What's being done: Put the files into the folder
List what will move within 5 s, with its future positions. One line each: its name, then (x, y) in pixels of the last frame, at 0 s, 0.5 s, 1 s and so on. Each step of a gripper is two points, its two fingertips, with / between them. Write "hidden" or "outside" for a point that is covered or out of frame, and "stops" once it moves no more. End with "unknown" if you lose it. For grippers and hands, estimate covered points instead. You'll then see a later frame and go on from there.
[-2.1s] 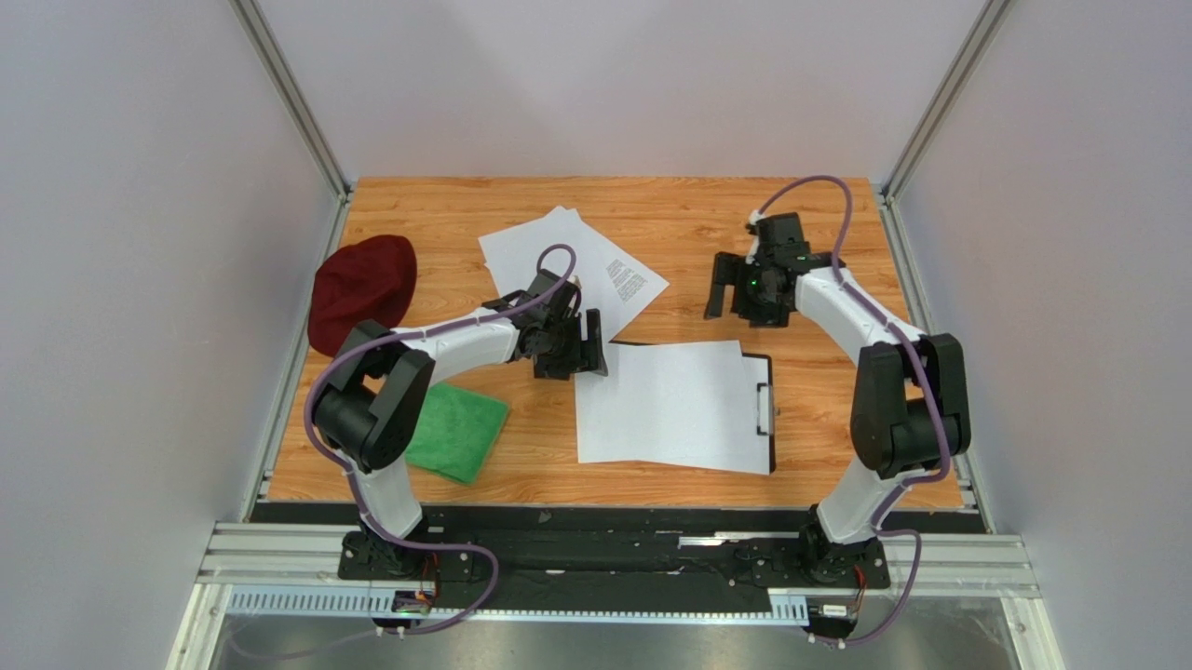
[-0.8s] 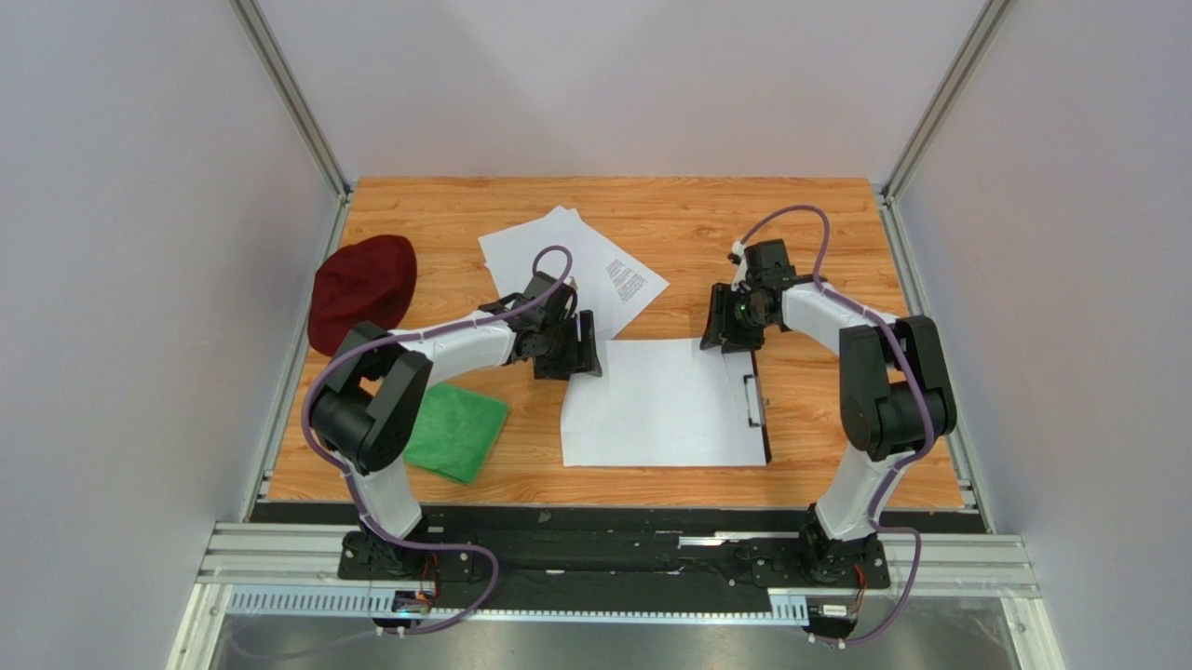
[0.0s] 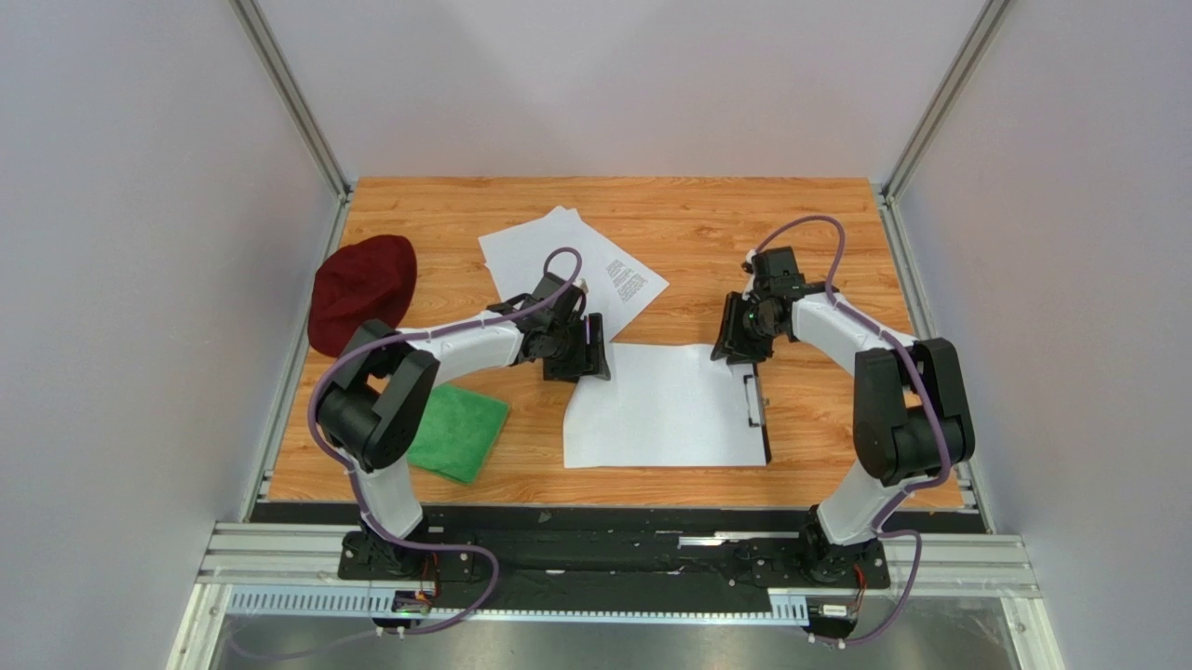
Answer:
robot's left gripper: (579, 379)/(609, 376) (582, 378)/(611, 375) (585, 377)/(616, 374) (583, 376)/(617, 374) (581, 371)/(616, 369) (576, 363)/(614, 364) (666, 397)/(687, 399) (677, 398)/(699, 399) (676, 397)/(697, 397) (677, 396)/(698, 396) (662, 396)/(691, 397)
robot's right gripper: (713, 357)/(727, 360) (721, 370)/(735, 373) (730, 371)/(749, 376) (744, 384)/(783, 394) (749, 386)/(777, 393) (751, 395)/(769, 399) (752, 400)/(766, 404) (752, 401)/(765, 403) (752, 397)/(762, 401) (745, 398)/(760, 403) (735, 399)/(762, 402)

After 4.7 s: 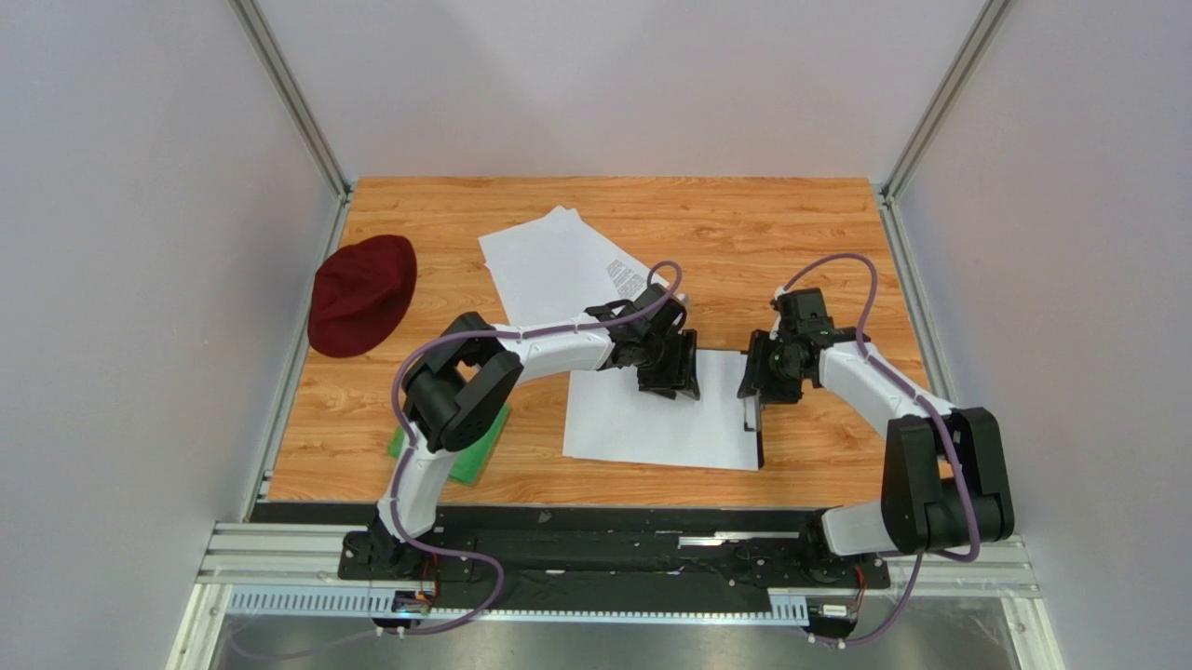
robot's left gripper: (676, 396)/(699, 396) (642, 389)/(678, 390) (554, 386)/(593, 387) (552, 395)/(589, 395) (572, 390)/(600, 389) (571, 389)/(598, 389) (570, 385)/(596, 386) (572, 386)/(601, 387) (578, 390)/(611, 392) (580, 393)/(619, 398) (586, 383)/(628, 388)

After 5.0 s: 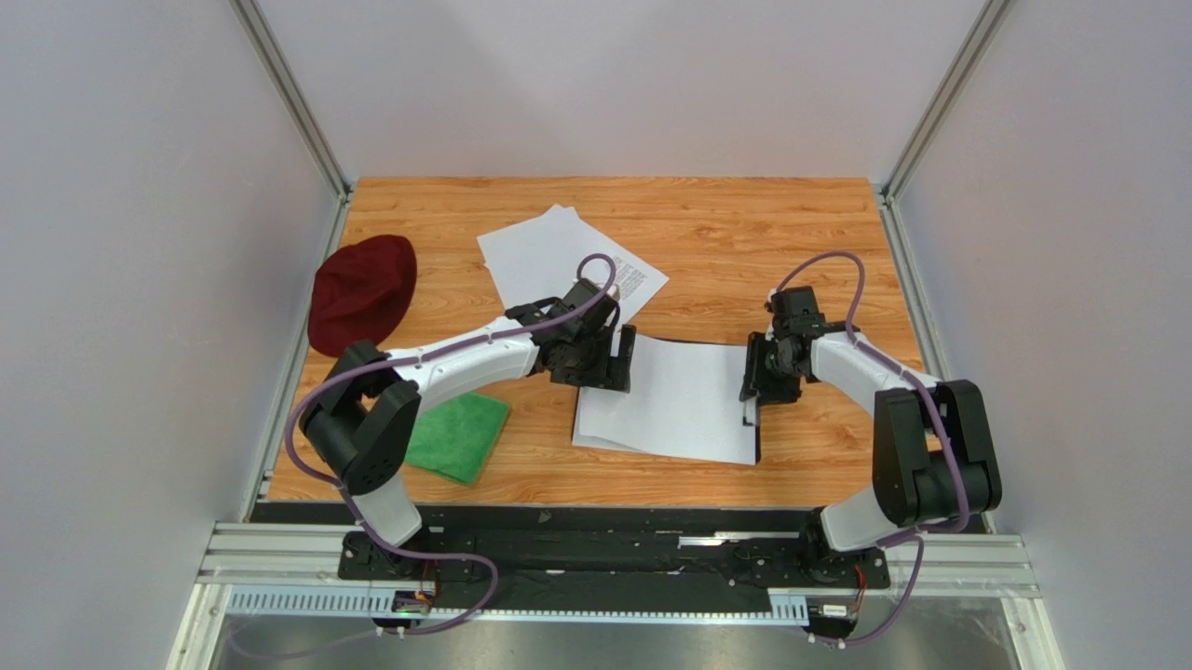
black clipboard folder: (667, 398) (691, 400) stops
white sheet with printed text: (579, 275) (579, 275) (579, 275) (579, 275) (579, 275) (579, 275) (574, 274) (557, 270) stops
robot's left gripper: (586, 383)/(628, 388) (578, 381)/(620, 386) (555, 309)/(583, 299) stops
robot's right gripper: (743, 398)/(762, 401) (765, 395)/(789, 398) (648, 266)/(680, 272) (592, 286)/(621, 282) (595, 297)/(624, 291) (586, 290)/(613, 292) (588, 273)/(606, 285) (576, 258)/(594, 269) (577, 273)/(592, 287) (580, 270)/(592, 289) (578, 281)/(586, 298)

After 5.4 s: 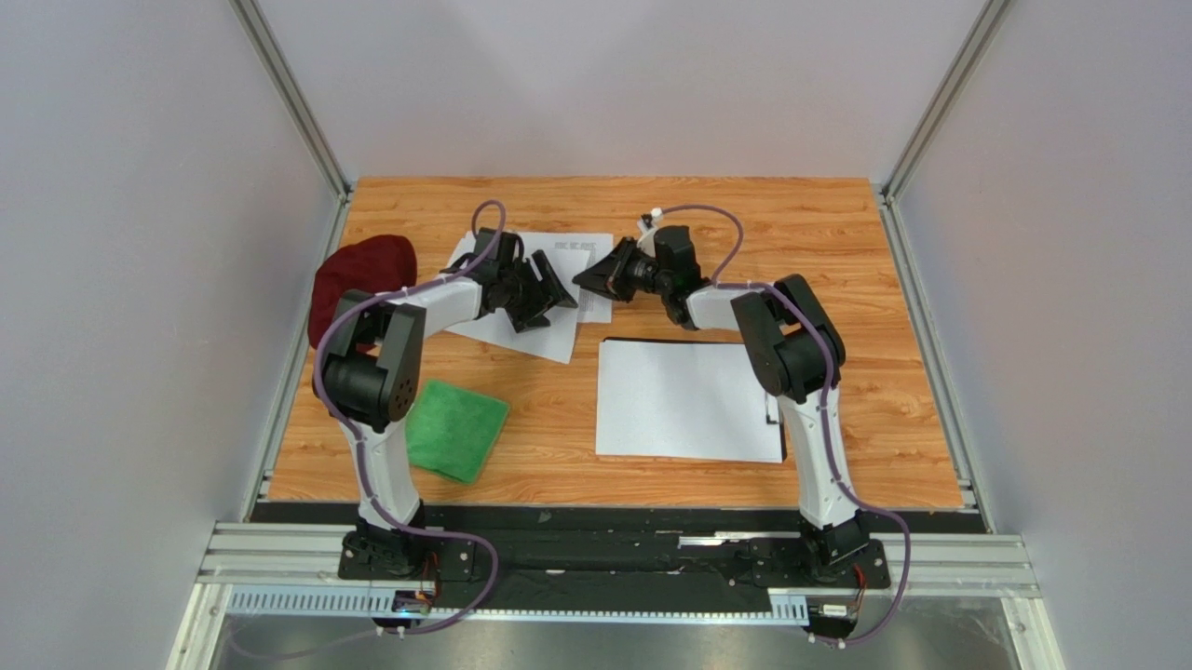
blank white paper sheet: (514, 298) (503, 331) (606, 384) (661, 418) (665, 409) (667, 400) (668, 398) (670, 398) stops
robot's left gripper: (547, 321)/(573, 303) (523, 290)/(554, 273) (554, 319)/(584, 311) (597, 351)/(627, 347) (599, 350)/(628, 346) (600, 352)/(629, 349) (601, 355)/(630, 351) (603, 352)/(632, 348) (604, 354)/(633, 350) (622, 359)/(651, 356) (659, 377)/(687, 373)
robot's right gripper: (576, 278)/(577, 279) (570, 292)/(570, 292) (694, 359)/(694, 359) (739, 393)/(739, 393) (737, 376)/(738, 376) (739, 375)/(739, 375) (745, 374)/(745, 374) (748, 372)/(748, 372) (752, 374)/(755, 374) (758, 363)/(780, 367) (775, 379)/(786, 381)

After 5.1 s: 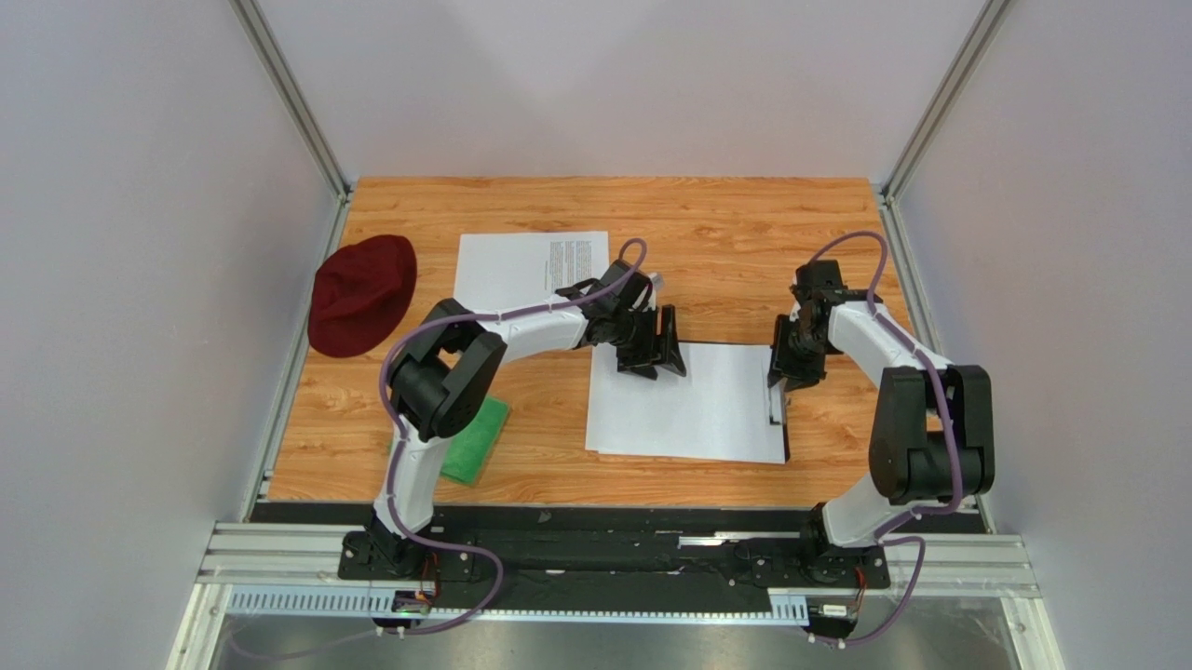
black clipboard folder: (693, 400) (693, 400) (693, 400) (692, 400) (682, 396) (660, 388) stops
blank white paper sheet: (689, 400) (689, 400) (689, 400) (688, 400) (680, 396) (659, 388) stops
blank white paper sheet: (678, 400) (678, 400) (678, 400) (677, 400) (669, 394) (647, 386) (639, 385) (646, 390) stops
robot's left gripper: (658, 376)/(685, 372) (657, 376)/(684, 372) (657, 376)/(684, 372) (657, 376)/(684, 372) (645, 369)/(671, 363) (635, 363)/(662, 357) (639, 363)/(666, 357) (642, 357)/(676, 352) (582, 353)/(624, 354) (537, 374)/(581, 373) (556, 389)/(594, 387)
robot's right gripper: (771, 384)/(786, 387) (770, 394)/(783, 397) (769, 396)/(786, 398) (770, 398)/(781, 398) (755, 393)/(767, 394) (736, 382)/(746, 385) (732, 383)/(742, 386) (739, 392)/(750, 395) stops

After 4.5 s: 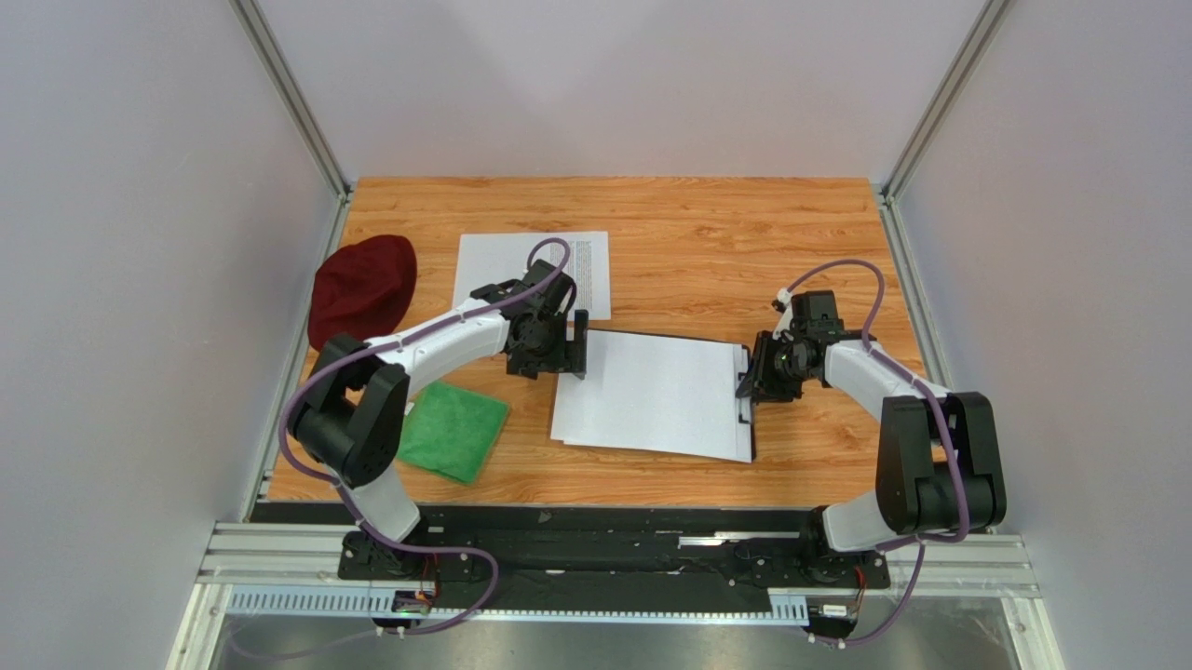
robot's left gripper: (538, 376)/(582, 375) (556, 389)/(595, 387) (559, 385)/(594, 383) (559, 382)/(595, 379) (555, 382)/(598, 380) (558, 386)/(597, 383) (558, 377)/(595, 374) (557, 373)/(593, 370) (547, 389)/(592, 387) (570, 363)/(608, 364) (645, 382)/(673, 385)

